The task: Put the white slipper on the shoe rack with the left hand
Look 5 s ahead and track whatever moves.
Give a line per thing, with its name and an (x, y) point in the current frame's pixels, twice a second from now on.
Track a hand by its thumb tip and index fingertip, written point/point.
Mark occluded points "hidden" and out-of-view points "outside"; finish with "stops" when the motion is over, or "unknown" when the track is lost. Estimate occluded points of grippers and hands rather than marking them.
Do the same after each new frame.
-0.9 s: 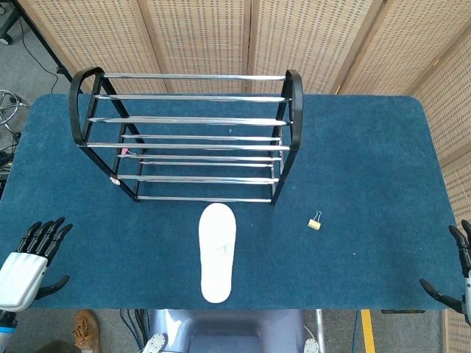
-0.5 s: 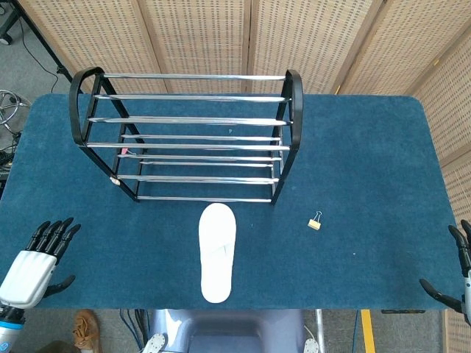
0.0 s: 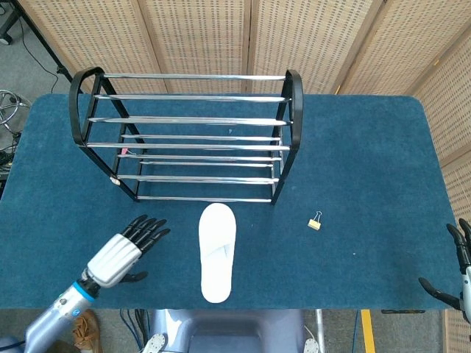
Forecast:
white slipper: (217, 251) (217, 251) (217, 251) (216, 250) (216, 250) (209, 253) (202, 245) (202, 216) (201, 194) (199, 179) (199, 168)
left robot hand: (146, 274)/(169, 230) (197, 265)/(224, 226) (211, 257)/(237, 221) (221, 248)/(237, 225) (218, 245)/(226, 236) (207, 251)/(215, 243) (199, 246)/(209, 238) (199, 217)/(209, 209) (204, 185)/(210, 177) (207, 164)/(212, 157) (207, 154)/(214, 146)

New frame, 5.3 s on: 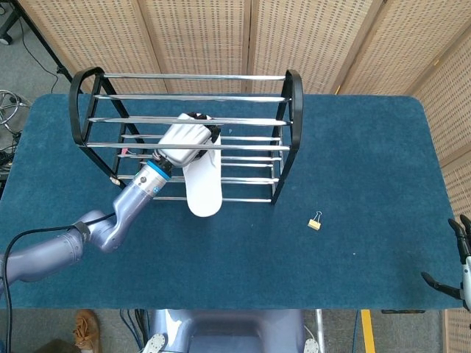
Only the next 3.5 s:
left robot hand: (207, 150)/(214, 142) (204, 142)/(210, 135) (205, 150)/(221, 119) (206, 161)/(226, 131) (210, 188)/(234, 161) (192, 227)/(219, 203) (137, 253)/(156, 221) (98, 266)/(107, 221)

